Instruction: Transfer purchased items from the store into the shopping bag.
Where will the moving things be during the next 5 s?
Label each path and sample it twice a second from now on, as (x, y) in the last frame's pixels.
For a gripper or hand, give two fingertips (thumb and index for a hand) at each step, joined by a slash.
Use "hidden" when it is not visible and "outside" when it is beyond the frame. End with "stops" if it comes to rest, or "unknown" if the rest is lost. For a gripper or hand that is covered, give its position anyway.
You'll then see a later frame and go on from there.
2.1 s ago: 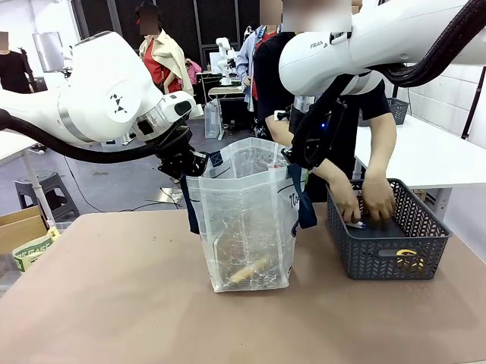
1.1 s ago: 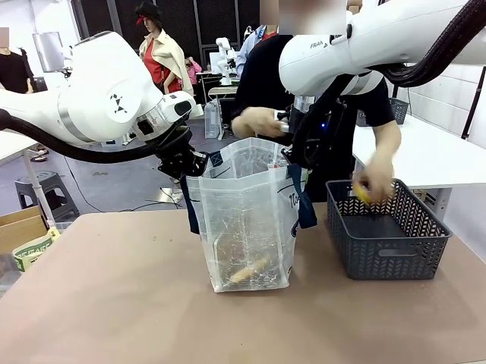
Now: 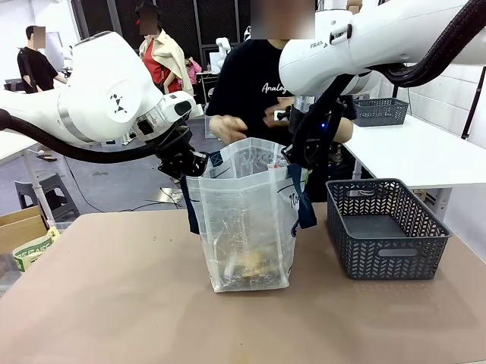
dark gray plastic basket: (387, 230) (387, 230) (387, 230) (387, 230) (387, 229) (388, 218) (394, 160) (413, 144) (429, 132) (437, 140) (438, 141)
hand on the left: (246, 127)/(245, 138) outside outside outside outside outside outside outside (336, 207)/(330, 216) (336, 207)/(329, 217) (333, 208)/(326, 217)
hand on the right: (267, 111)/(266, 122) (343, 190)/(348, 202) (345, 192)/(349, 204) (339, 186)/(344, 197) (344, 179)/(350, 191) (357, 168)/(364, 182) (359, 128)/(365, 142) (377, 124)/(380, 141) (394, 122)/(393, 141) (404, 128)/(401, 147) (381, 127)/(377, 140)
robot's left gripper: (202, 189)/(202, 189) (202, 189)/(202, 189) (202, 189)/(202, 189) (202, 189)/(202, 189) (202, 189)/(202, 189) (202, 189)/(202, 189) (202, 189)/(202, 189) (206, 188)/(205, 188) (215, 186)/(215, 186) (222, 184)/(221, 184) (227, 183)/(227, 183)
robot's right gripper: (301, 184)/(301, 184) (301, 184)/(301, 184) (301, 184)/(301, 184) (301, 184)/(301, 184) (301, 184)/(301, 184) (301, 184)/(301, 184) (301, 184)/(301, 184) (294, 182)/(294, 183) (277, 180)/(277, 180) (271, 180)/(270, 180) (268, 180)/(267, 180)

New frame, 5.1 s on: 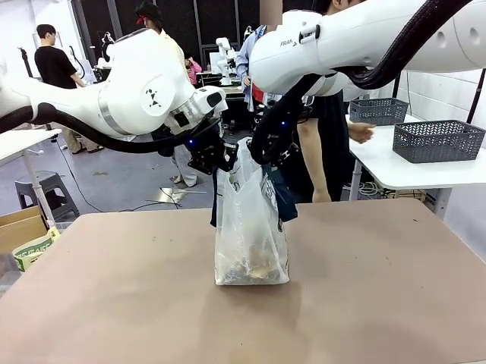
dark gray plastic basket: (378, 111) (378, 111) (378, 111) (378, 111) (378, 111) (378, 111) (378, 112) (383, 117) (399, 123) (403, 124) (403, 124)
hand on the right: (375, 126)/(371, 137) outside outside outside outside (364, 102)/(367, 109) (367, 104)/(367, 111) (371, 111)/(369, 118) (386, 116)/(384, 123) (374, 118)/(372, 126) (363, 118)/(361, 127)
robot's left gripper: (230, 183)/(230, 183) (239, 181)/(239, 181) (240, 181)/(240, 181) (243, 181)/(242, 181) (244, 181)/(244, 181) (248, 180)/(246, 180) (264, 170)/(248, 175) (269, 163)/(242, 173) (270, 164)/(242, 174) (270, 181)/(240, 188) (260, 185)/(242, 188)
robot's right gripper: (266, 180)/(266, 180) (261, 176)/(261, 176) (261, 177)/(261, 177) (259, 176)/(259, 176) (257, 175)/(257, 175) (254, 175)/(253, 175) (253, 175)/(252, 175) stops

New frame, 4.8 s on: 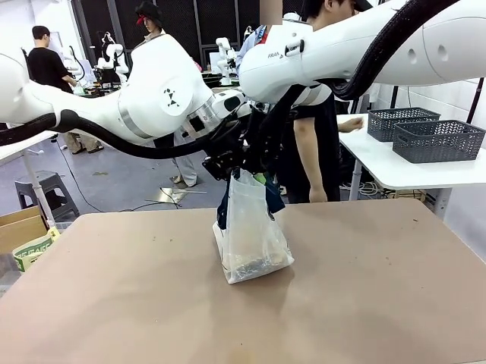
translucent shopping bag with navy handles: (251, 218) (251, 218) (251, 218) (251, 218) (251, 217) (252, 214) (253, 213) (254, 212) (254, 212) (249, 213) (237, 214)
yellow tape measure: (257, 249) (257, 249) (257, 249) (257, 249) (257, 249) (257, 250) (257, 251) (257, 252) (257, 252) (253, 252) (242, 251)
hand on the left: (328, 206)/(322, 215) (328, 206)/(321, 216) (322, 207)/(315, 217) (332, 206)/(326, 216) (336, 208)/(330, 217) (343, 209)/(337, 218) (344, 210)/(338, 219) (337, 209)/(332, 217) (302, 201)/(303, 209) (290, 194)/(294, 203) (289, 195)/(293, 202)
hand on the right: (363, 118)/(361, 127) outside outside outside outside outside outside outside outside outside (289, 187)/(285, 194)
robot's left gripper: (264, 185)/(241, 189) (254, 187)/(245, 188) (246, 187)/(246, 187) (246, 187)/(246, 187) (246, 188)/(246, 188) (247, 188)/(246, 188) (247, 188)/(246, 188) (247, 188)/(246, 188) (247, 188)/(246, 188) (247, 188)/(246, 188) (238, 183)/(237, 183)
robot's right gripper: (250, 174)/(249, 174) (249, 174)/(249, 174) (247, 173)/(247, 173) (247, 173)/(245, 173) (260, 166)/(242, 162) (281, 168)/(251, 159) (299, 168)/(271, 166) (321, 161)/(299, 167) (328, 163)/(316, 175) stops

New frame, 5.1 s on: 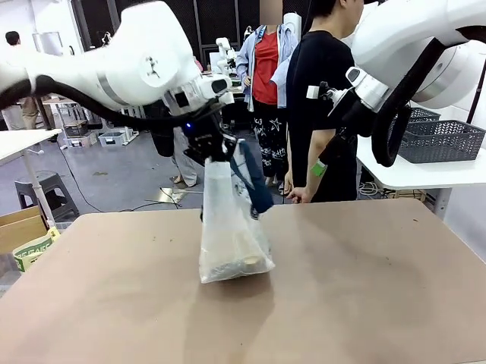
translucent shopping bag with navy handles: (235, 214) (190, 200) (153, 202) (142, 210) (140, 213) (124, 212) (82, 213) (70, 225) (62, 232) (59, 230) (56, 229)
yellow tape measure: (240, 251) (196, 238) (157, 240) (146, 247) (145, 249) (129, 250) (84, 253) (81, 261) (76, 266) (68, 267) (62, 268)
robot's left gripper: (230, 180)/(229, 180) (188, 159)/(187, 159) (145, 166)/(145, 166) (131, 170)/(131, 170) (132, 173)/(131, 173) (113, 175)/(112, 175) (74, 183)/(73, 183) (50, 200)/(50, 200) (35, 201)/(34, 201) stops

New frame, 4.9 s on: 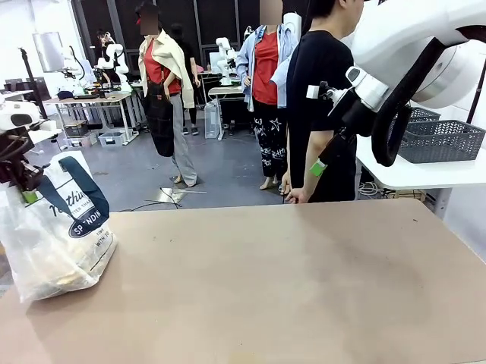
hand on the left: (286, 198)/(291, 202) (285, 198)/(290, 202) (287, 198)/(292, 202) (288, 195)/(293, 202) (285, 190)/(290, 199) stops
hand on the right: (287, 188)/(283, 194) (287, 188)/(282, 194) (288, 188)/(283, 194) (288, 185)/(283, 192) (284, 179)/(279, 186) (280, 175)/(275, 182) stops
robot's left gripper: (31, 201)/(30, 201) (31, 201)/(31, 201) (33, 202)/(29, 201) (38, 196)/(18, 192) (41, 195)/(8, 188) (38, 193)/(5, 187) (39, 193)/(6, 187) (53, 176)/(27, 171) (76, 155)/(69, 143) (88, 159)/(92, 145) (91, 171)/(98, 157)

